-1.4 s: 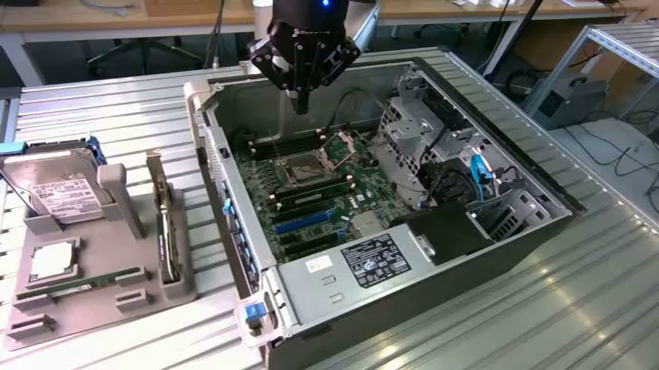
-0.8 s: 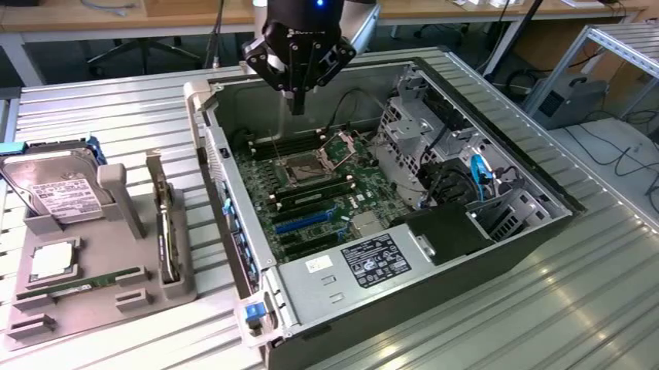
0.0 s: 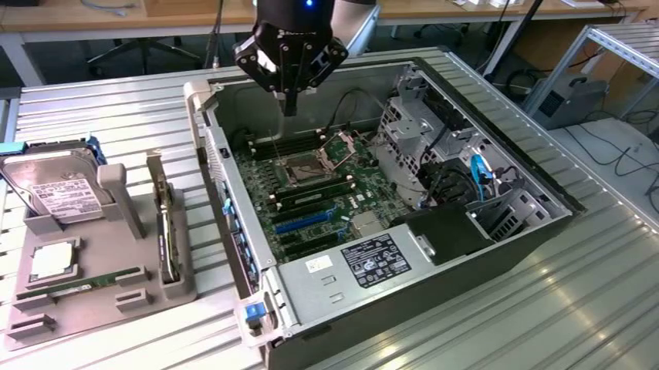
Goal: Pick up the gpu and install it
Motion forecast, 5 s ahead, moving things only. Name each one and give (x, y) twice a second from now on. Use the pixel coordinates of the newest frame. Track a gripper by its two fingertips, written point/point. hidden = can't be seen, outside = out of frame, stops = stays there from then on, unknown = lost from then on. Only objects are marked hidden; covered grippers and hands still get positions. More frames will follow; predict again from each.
gripper: (289, 111)/(289, 111) (287, 111)/(286, 111) (285, 111)/(285, 111) (284, 111)/(284, 112) (283, 112)/(282, 112) (281, 112)/(281, 112) (280, 112)/(279, 112) (277, 113)/(277, 113) (275, 113)/(275, 113) stops

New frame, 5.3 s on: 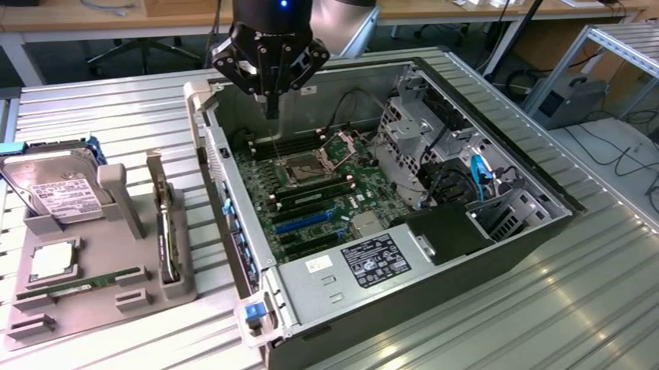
gripper: (271, 114)/(270, 114) (268, 114)/(268, 114) (266, 115)/(266, 115) (263, 115)/(262, 115) (261, 115)/(260, 115) (259, 116)/(259, 116) (258, 116)/(257, 116) (256, 116)/(256, 116) stops

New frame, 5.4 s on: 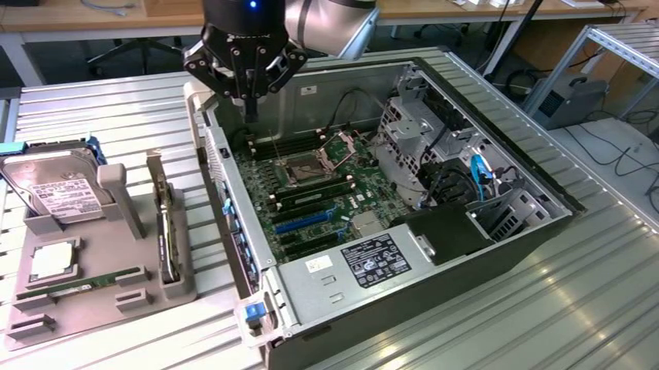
gripper: (250, 117)/(249, 117) (248, 117)/(248, 118) (246, 118)/(246, 118) (244, 118)/(244, 118) (243, 118)/(242, 118) (241, 119)/(240, 119) (239, 119)/(239, 119) (238, 119)/(237, 119) (236, 120)/(235, 120) stops

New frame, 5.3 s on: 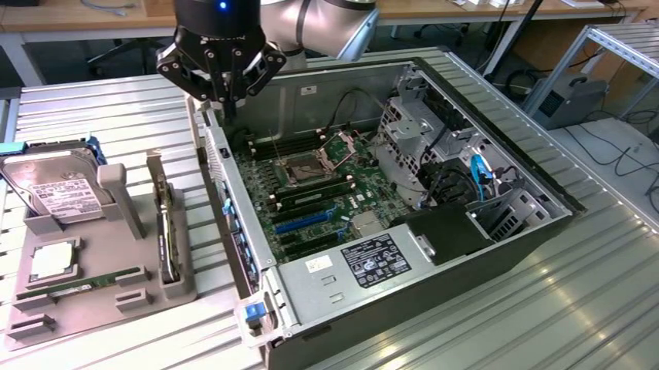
gripper: (230, 121)/(230, 121) (228, 121)/(228, 121) (226, 121)/(226, 121) (224, 122)/(224, 122) (222, 122)/(222, 122) (219, 122)/(219, 122) (217, 123)/(217, 123) (216, 123)/(215, 123) stops

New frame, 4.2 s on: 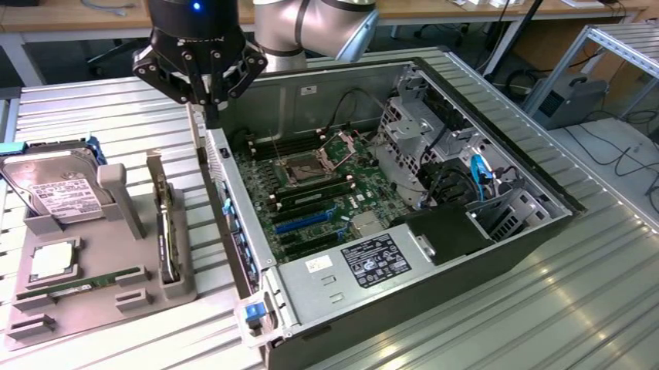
gripper: (213, 123)/(213, 123) (212, 124)/(211, 124) (210, 124)/(209, 124) (208, 124)/(208, 124) (206, 125)/(206, 125) (204, 125)/(203, 125) (202, 125)/(202, 125) (201, 126)/(200, 126) stops

